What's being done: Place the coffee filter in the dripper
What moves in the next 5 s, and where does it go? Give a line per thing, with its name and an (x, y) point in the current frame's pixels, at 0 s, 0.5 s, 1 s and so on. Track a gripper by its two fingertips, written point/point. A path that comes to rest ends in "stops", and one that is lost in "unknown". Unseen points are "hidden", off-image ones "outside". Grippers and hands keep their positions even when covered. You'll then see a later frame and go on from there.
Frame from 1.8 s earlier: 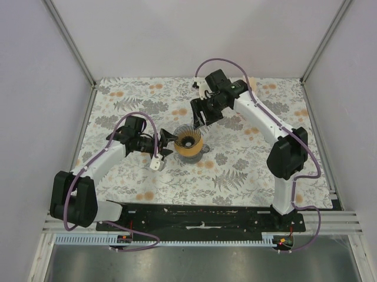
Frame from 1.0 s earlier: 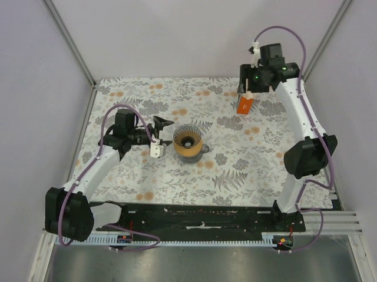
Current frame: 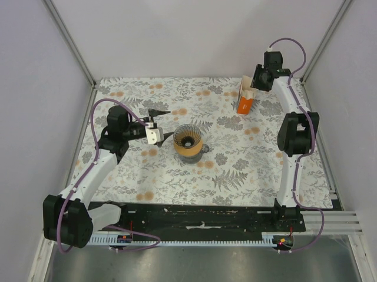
orange coffee filter box: (246, 97) (248, 97) (237, 99) (215, 101) (194, 104) (188, 108) (188, 110) (184, 108) (182, 107) (181, 101) (179, 96)
stack of paper filters: (249, 93) (250, 94) (237, 97) (216, 102) (194, 106) (188, 111) (188, 113) (184, 110) (179, 109) (177, 109) (176, 105)
robot's left gripper: (171, 113)/(174, 132) (170, 112)/(174, 131) (170, 100)/(177, 113) (177, 87)/(185, 99) (171, 79)/(182, 93) (173, 90)/(177, 96) (174, 96)/(175, 100) (172, 93)/(172, 93) (169, 88)/(169, 88) (166, 86)/(166, 86) (165, 86)/(165, 86)
robot's right gripper: (252, 87)/(259, 89) (255, 86)/(255, 86) (259, 72)/(259, 72) (213, 79)/(213, 79) (194, 93)/(194, 93) (190, 97)/(190, 97) (187, 97)/(187, 97) (183, 95)/(183, 95) (175, 98)/(181, 87) (165, 104)/(165, 103) (178, 108)/(178, 108)

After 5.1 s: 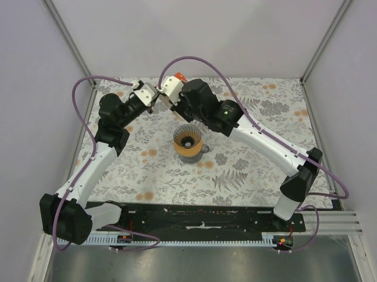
stack of paper filters: (176, 104) hidden hidden (175, 99) (175, 98) (175, 98) (176, 98) (176, 98) (175, 97) (175, 94) (174, 88)
robot's right gripper: (180, 107)/(180, 107) (174, 118)/(174, 117) (183, 108)/(183, 107) (183, 107)/(187, 102) (180, 106)/(186, 100) (179, 100)/(186, 93) (180, 99)/(185, 94) (181, 102)/(184, 98) (180, 103)/(186, 95) (184, 101)/(184, 101) (186, 96)/(186, 96)

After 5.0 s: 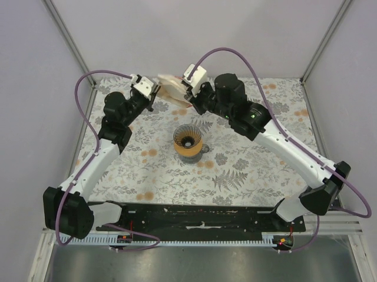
orange coffee filter box: (176, 95) (166, 102) (157, 118) (158, 129) stops
stack of paper filters: (174, 88) (174, 88) (175, 87) (169, 93) (166, 95) (164, 100) (165, 99) (168, 98) (169, 99) (174, 96) (180, 90)
single white paper filter: (174, 89) (173, 90) (174, 90) (167, 96) (165, 97) (163, 104) (163, 103) (167, 103) (167, 104) (172, 101) (177, 95)
robot's left gripper: (159, 85)/(159, 85) (146, 91)/(146, 91) (141, 111)/(141, 111) (144, 117)/(149, 120) (144, 107)/(151, 113) (151, 105)/(160, 114) (155, 107)/(160, 114) (155, 105)/(159, 110) (157, 105)/(158, 107) (156, 104)/(158, 106) (158, 98)/(161, 105)
robot's right gripper: (186, 95)/(186, 95) (187, 99)/(187, 99) (186, 99)/(186, 99) (181, 104)/(181, 104) (179, 101)/(179, 101) (175, 108)/(175, 108) (179, 105)/(179, 105) (182, 103)/(182, 103) (181, 103)/(181, 103) (188, 103)/(188, 103) (192, 101)/(192, 101)

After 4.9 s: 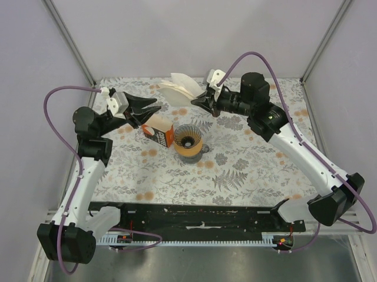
stack of paper filters: (180, 90) (180, 89) (180, 89) (180, 89) (180, 89) (180, 90) (177, 91) (172, 92) (160, 95) (156, 108) (154, 116)
single white paper filter: (177, 95) (178, 95) (178, 95) (178, 95) (178, 95) (177, 96) (175, 96) (170, 97) (158, 100) (154, 110) (153, 117)
robot's left gripper: (157, 99)/(160, 105) (159, 95)/(162, 102) (160, 92)/(165, 102) (156, 88)/(162, 99) (158, 89)/(163, 97) (162, 93)/(164, 98) (160, 90)/(163, 96) (160, 93)/(160, 93) (151, 95)/(151, 95) (146, 104)/(146, 104) (147, 111)/(147, 111)
robot's right gripper: (192, 101)/(192, 101) (193, 99)/(193, 99) (193, 99)/(193, 99) (193, 100)/(193, 100) (193, 100)/(193, 100) (193, 100)/(193, 100) (189, 102)/(189, 102) (183, 100)/(183, 100) (167, 102)/(167, 102) (162, 112)/(162, 112) (163, 118)/(163, 118)

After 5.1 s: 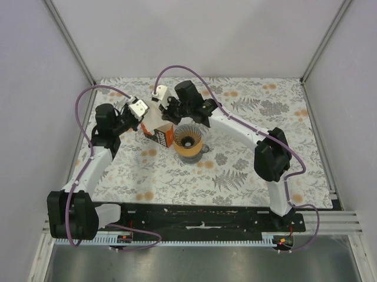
single white paper filter: (153, 119) (154, 121) (154, 123) (153, 125) (151, 122) (149, 120) (146, 113) (142, 104) stops
robot's left gripper: (147, 111)/(147, 111) (148, 116)/(148, 116) (148, 117)/(148, 117) (147, 120)/(147, 120) (144, 121)/(144, 121) (140, 117)/(140, 117) (139, 110)/(139, 110) (134, 102)/(134, 102) stops
robot's right gripper: (163, 118)/(163, 118) (163, 122)/(163, 122) (162, 124)/(163, 122) (161, 126)/(163, 121) (160, 127)/(162, 121) (159, 127)/(161, 119) (158, 122)/(161, 113) (160, 119)/(169, 104) (161, 120)/(162, 119) (160, 122)/(160, 122) (160, 127)/(160, 127)

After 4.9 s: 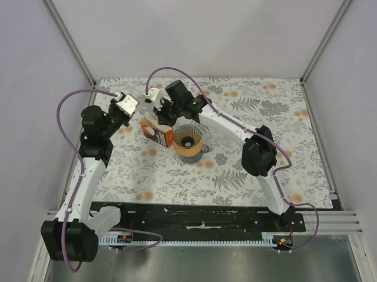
single white paper filter: (142, 103) (142, 103) (141, 102) (146, 104) (164, 113) (171, 107) (171, 84) (169, 78) (169, 79) (178, 88) (182, 102)
robot's left gripper: (134, 101)/(134, 101) (134, 101)/(134, 101) (134, 100)/(134, 100) (139, 102)/(139, 102) (156, 109)/(156, 109) (159, 104)/(159, 104) (156, 82)/(156, 82) (152, 78)/(152, 78) (152, 80)/(152, 80) (157, 81)/(164, 94) (177, 89)/(181, 101)
robot's right gripper: (159, 123)/(159, 123) (162, 129)/(162, 129) (158, 124)/(161, 116) (167, 116)/(172, 105) (182, 116)/(186, 101) (184, 120)/(187, 104) (186, 103)/(191, 85) (177, 89)/(184, 73) (176, 78)/(176, 78) (188, 84)/(188, 84) (190, 101)/(190, 101)

